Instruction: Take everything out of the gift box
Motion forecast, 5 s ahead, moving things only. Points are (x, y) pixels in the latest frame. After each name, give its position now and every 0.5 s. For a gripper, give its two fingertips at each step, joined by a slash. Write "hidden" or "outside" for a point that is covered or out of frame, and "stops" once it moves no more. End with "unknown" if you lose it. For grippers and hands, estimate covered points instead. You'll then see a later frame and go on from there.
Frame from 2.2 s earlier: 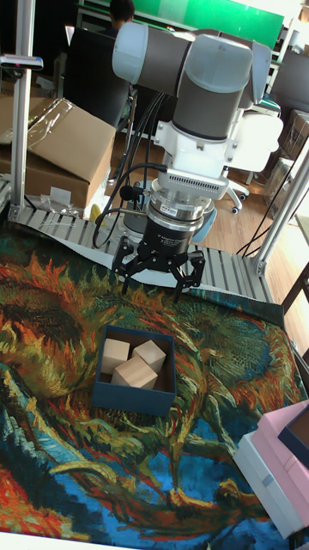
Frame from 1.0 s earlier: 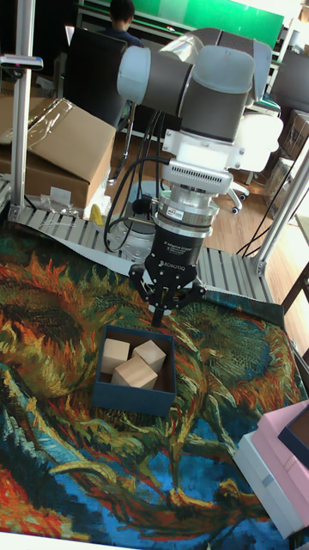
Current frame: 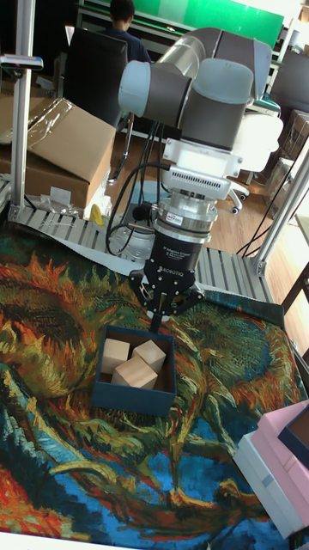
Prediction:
black two-finger gripper: (152, 332)/(156, 333) (151, 331)/(154, 332) (149, 329)/(153, 330) (147, 328)/(155, 329) (145, 327)/(162, 327) (143, 326)/(169, 325) (139, 329)/(167, 325) (133, 335)/(159, 327) (130, 338)/(156, 328) (126, 340)/(152, 330) (124, 342)/(149, 331)

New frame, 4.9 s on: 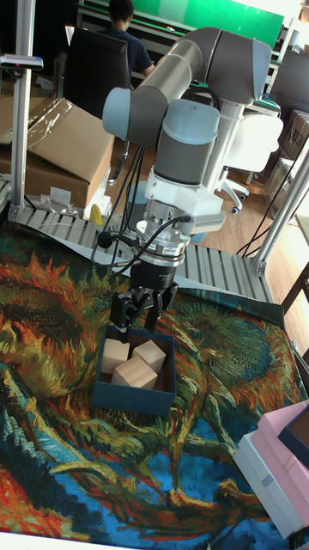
black two-finger gripper: (124, 342)/(149, 331) (124, 343)/(150, 331) (123, 352)/(150, 340) (122, 361)/(150, 348) (121, 367)/(150, 354) (118, 374)/(148, 360) (117, 378)/(148, 364) (119, 379)/(151, 364) (121, 380)/(153, 365) (122, 381)/(155, 366) (123, 385)/(154, 371)

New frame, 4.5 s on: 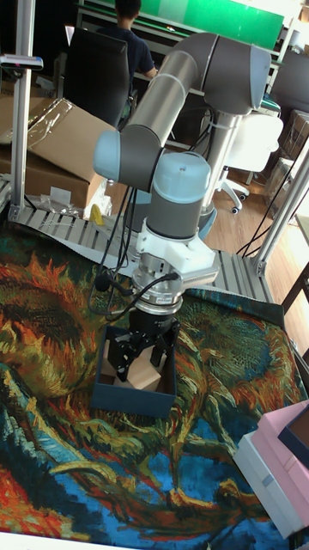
large wooden cube: (138, 380) (136, 382) (134, 383) (134, 378) (133, 362) (128, 349) (117, 337) (107, 326) (93, 322) (79, 320) (70, 320)
small wooden cube: (115, 358) (115, 359) (115, 359) (114, 357) (113, 351) (113, 347) stops
black two-finger gripper: (122, 381)/(155, 366) (123, 385)/(154, 371) (123, 389)/(153, 376) (123, 385)/(153, 371) (122, 369)/(153, 356) (117, 355)/(149, 342) (107, 342)/(137, 330) (97, 332)/(127, 320) (84, 328)/(114, 316) (70, 325)/(99, 313) (62, 326)/(90, 314)

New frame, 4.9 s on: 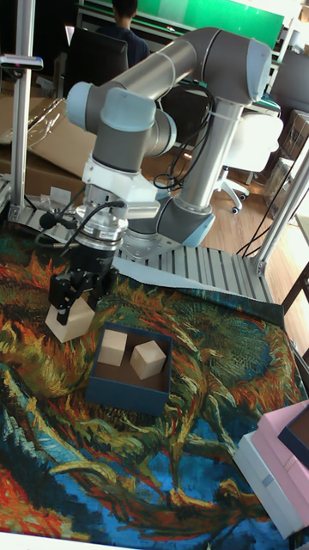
large wooden cube: (70, 319) (68, 328) (67, 338) (65, 348) (64, 355) stops
black two-finger gripper: (62, 324)/(91, 312) (61, 334)/(89, 321) (59, 344)/(87, 330) (58, 354)/(85, 340) (57, 362)/(85, 346) (58, 358)/(89, 340) (58, 356)/(92, 335) (76, 350)/(103, 333) (94, 344)/(115, 332) (102, 347)/(122, 336) (110, 355)/(129, 343)

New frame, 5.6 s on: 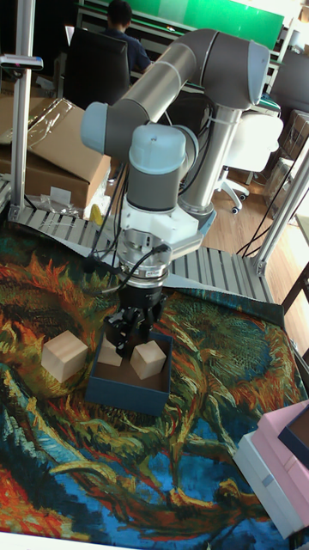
small wooden cube: (148, 359) (148, 359) (148, 359) (148, 359) (148, 360) (145, 361) (143, 363) (140, 363) (137, 363) stops
black two-finger gripper: (122, 357)/(143, 343) (124, 358)/(147, 346) (127, 359)/(150, 348) (129, 358)/(156, 348) (131, 358)/(161, 349) (131, 361)/(162, 353) (132, 364)/(163, 357) (128, 365)/(158, 355) (124, 365)/(152, 353) (121, 361)/(149, 349) (119, 357)/(146, 345)

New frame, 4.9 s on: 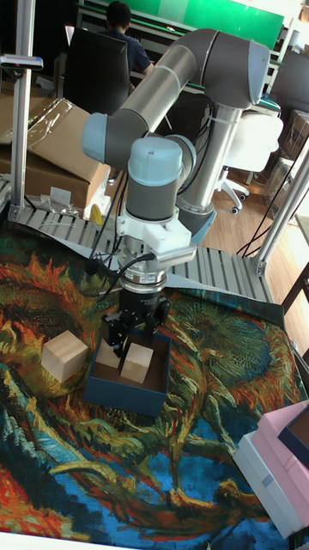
large wooden cube: (64, 356) (64, 356) (64, 356) (64, 356) (64, 356) (64, 356) (58, 354) (56, 353) stops
small wooden cube: (137, 363) (137, 363) (137, 363) (137, 363) (137, 364) (136, 364) (121, 348) (113, 339) (105, 330) (100, 324) (97, 321)
small wooden cube: (111, 349) (111, 349) (111, 349) (111, 349) (111, 349) (111, 349) (98, 338) (94, 333) (90, 330) stops
dark blue open gift box: (128, 369) (128, 369) (128, 369) (128, 369) (128, 369) (128, 369) (113, 359) (112, 351) (112, 346) stops
black two-finger gripper: (119, 357)/(146, 345) (120, 360)/(144, 345) (122, 365)/(142, 346) (123, 369)/(139, 346) (128, 370)/(141, 348) (134, 371)/(145, 351) (117, 354)/(131, 336) (109, 345)/(124, 327) (101, 335)/(117, 318) (96, 330)/(111, 313) (93, 326)/(108, 309)

